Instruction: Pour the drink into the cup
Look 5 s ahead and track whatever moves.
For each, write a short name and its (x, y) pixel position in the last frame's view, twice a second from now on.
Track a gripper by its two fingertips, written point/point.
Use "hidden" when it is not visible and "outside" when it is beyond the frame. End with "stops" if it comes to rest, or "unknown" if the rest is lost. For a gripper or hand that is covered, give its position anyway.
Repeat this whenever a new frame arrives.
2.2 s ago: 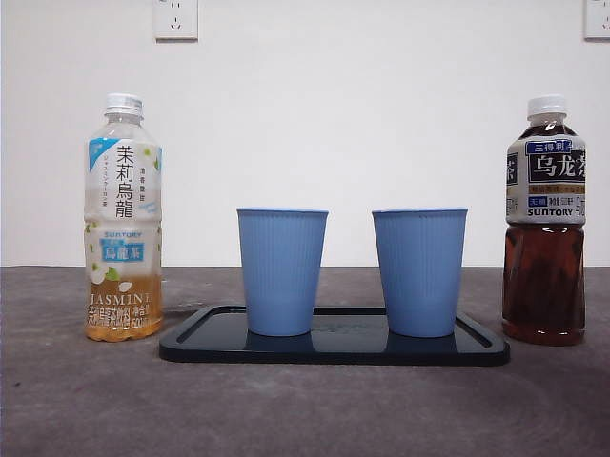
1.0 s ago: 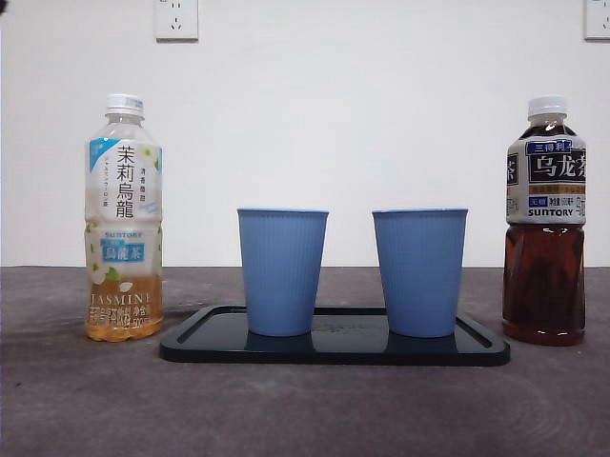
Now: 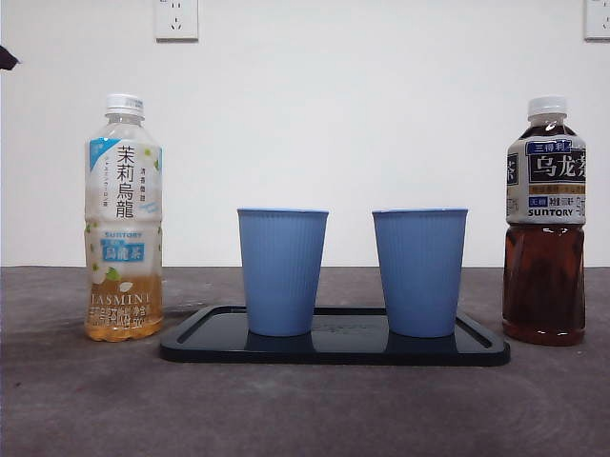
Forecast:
dark oolong tea bottle: (544, 225) (544, 225) (544, 225) (544, 225) (544, 225) (545, 225) (552, 215) (561, 172) (559, 158) (548, 161) (543, 150)
right gripper: outside (591, 12)/(608, 8) (559, 115)/(608, 133) (524, 167)/(605, 193) (503, 197)/(586, 223) (494, 214)/(562, 233) (510, 209)/(554, 221) (524, 177)/(563, 180) (557, 188)/(581, 169) (576, 199)/(587, 171) (584, 188)/(590, 161)

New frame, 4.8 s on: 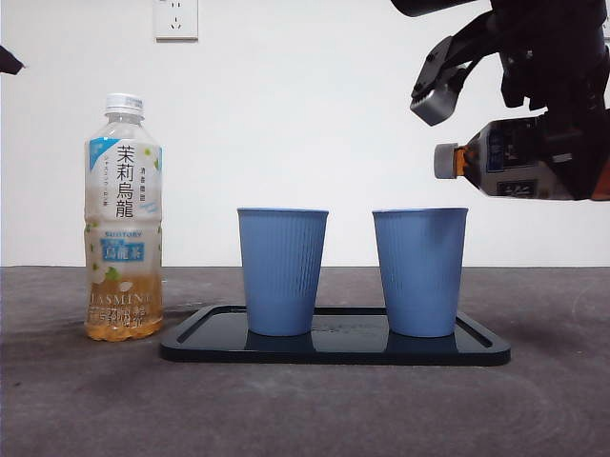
dark oolong tea bottle: (543, 159) (542, 142) (538, 140) (551, 92) (564, 130) (544, 196) (543, 224) stops
left gripper: (23, 66)/(18, 72) (29, 64)/(24, 70) (29, 63)/(24, 70) (29, 63)/(24, 70) (29, 63)/(24, 70) (29, 63)/(24, 69) (30, 62)/(25, 69) (30, 62)/(25, 69) (69, 14)/(19, 76) (87, 74)/(20, 126) (124, 188)/(49, 214)
right gripper: (581, 198)/(589, 169) (584, 180)/(589, 154) (572, 178)/(580, 152) (523, 109)/(561, 101) (520, 134)/(564, 140) (503, 195)/(548, 198) (502, 219)/(546, 222) (495, 206)/(568, 210) (522, 138)/(592, 118) (559, 47)/(608, 24) outside

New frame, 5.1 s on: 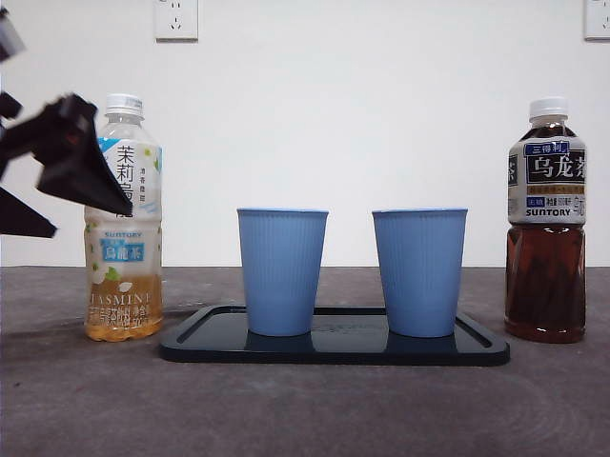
jasmine tea bottle with white label: (124, 223) (124, 223) (124, 222) (88, 198) (103, 202) (124, 184) (121, 161) (124, 149) (121, 136) (98, 89) (97, 131)
left gripper: (132, 211)/(55, 232) (172, 226)/(107, 236) (164, 225)/(127, 230) (133, 210)/(100, 200) (124, 232)/(98, 203) (133, 217)/(122, 190) (120, 199)/(125, 177) (123, 192)/(131, 170) (145, 181)/(136, 157) (138, 104)/(94, 92) (139, 140)/(93, 139)

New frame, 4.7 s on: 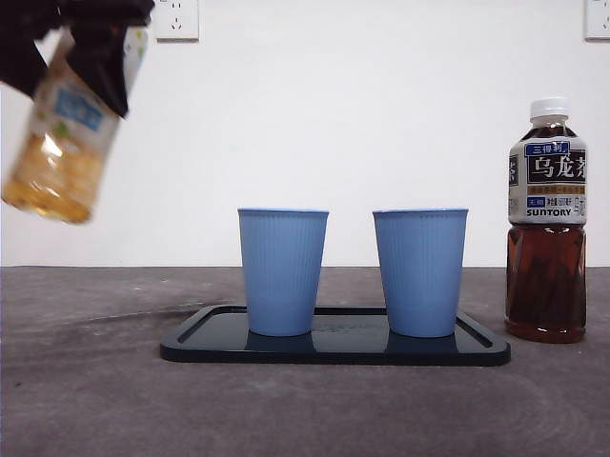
jasmine tea bottle with white label: (81, 103) (111, 155) (129, 204) (130, 222) stops
left gripper: (125, 113)/(76, 107) (151, 164)/(107, 167) (168, 210)/(123, 212) (178, 222)/(102, 227) (163, 90)/(73, 134) outside outside outside outside outside outside

